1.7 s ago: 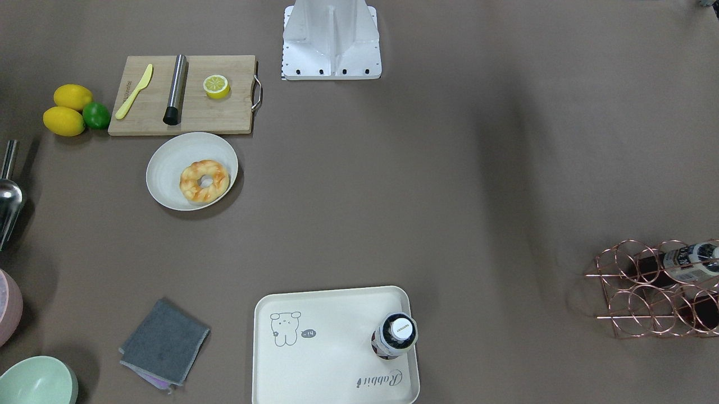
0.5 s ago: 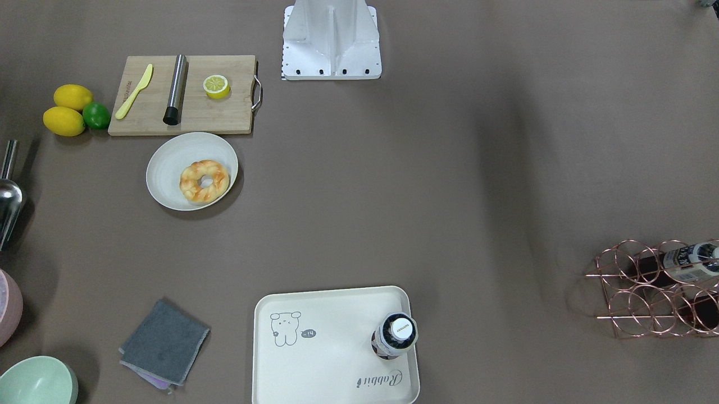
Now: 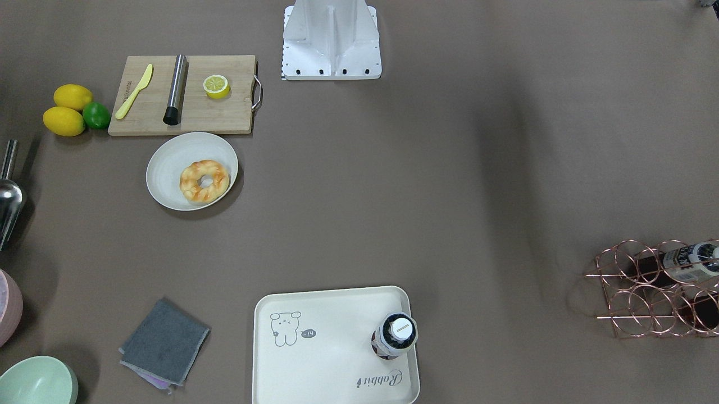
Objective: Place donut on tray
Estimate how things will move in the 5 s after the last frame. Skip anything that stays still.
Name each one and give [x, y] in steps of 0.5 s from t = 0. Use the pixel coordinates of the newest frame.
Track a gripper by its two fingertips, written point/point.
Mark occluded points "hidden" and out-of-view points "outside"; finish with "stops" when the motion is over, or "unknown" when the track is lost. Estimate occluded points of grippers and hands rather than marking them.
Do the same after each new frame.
black robot gripper: outside outside outside outside outside outside outside outside [73, 166]/[70, 173] [102, 167]/[99, 173] [141, 167]/[137, 172]

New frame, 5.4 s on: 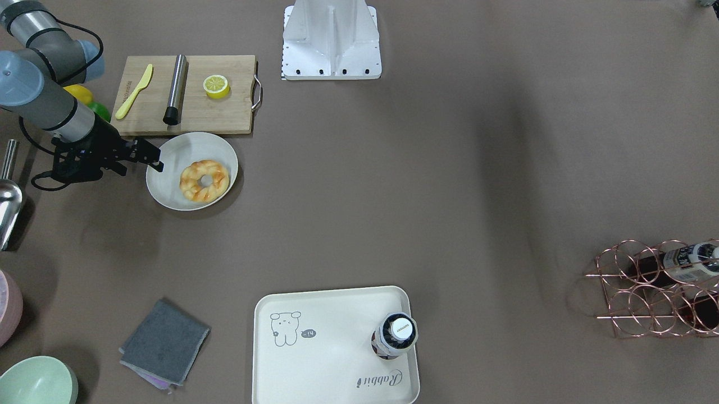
white plate: [192, 172] [193, 172] [195, 172] [201, 172] [219, 184] [231, 236] [243, 285] [265, 304] [287, 323] [306, 339] [307, 343]
golden glazed donut: [204, 181] [206, 181] [207, 182] [213, 182] [230, 197] [242, 250] [255, 300] [276, 319] [298, 337] [317, 354] [316, 357]
black robot gripper: [163, 166]/[158, 172] [161, 167]/[158, 172] [160, 168]/[157, 173] [164, 167]/[161, 172] [179, 176]/[176, 181] [188, 224]/[185, 229] [199, 270]/[195, 274] [223, 286]/[220, 290] [248, 302]/[245, 307] [270, 317]/[267, 321] [273, 321]/[269, 326]

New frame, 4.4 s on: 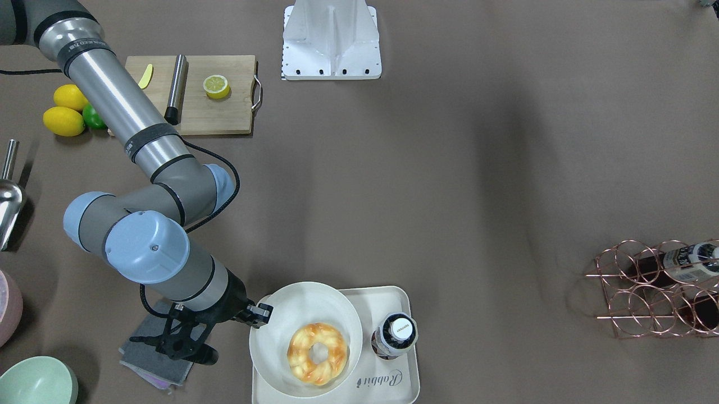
black robot gripper: [270, 316]/[266, 321] [273, 320]/[269, 325] [276, 324]/[272, 329] [277, 326]/[271, 331] [201, 282]/[196, 287] [125, 237]/[121, 243] [76, 209]/[73, 214] outside outside outside outside

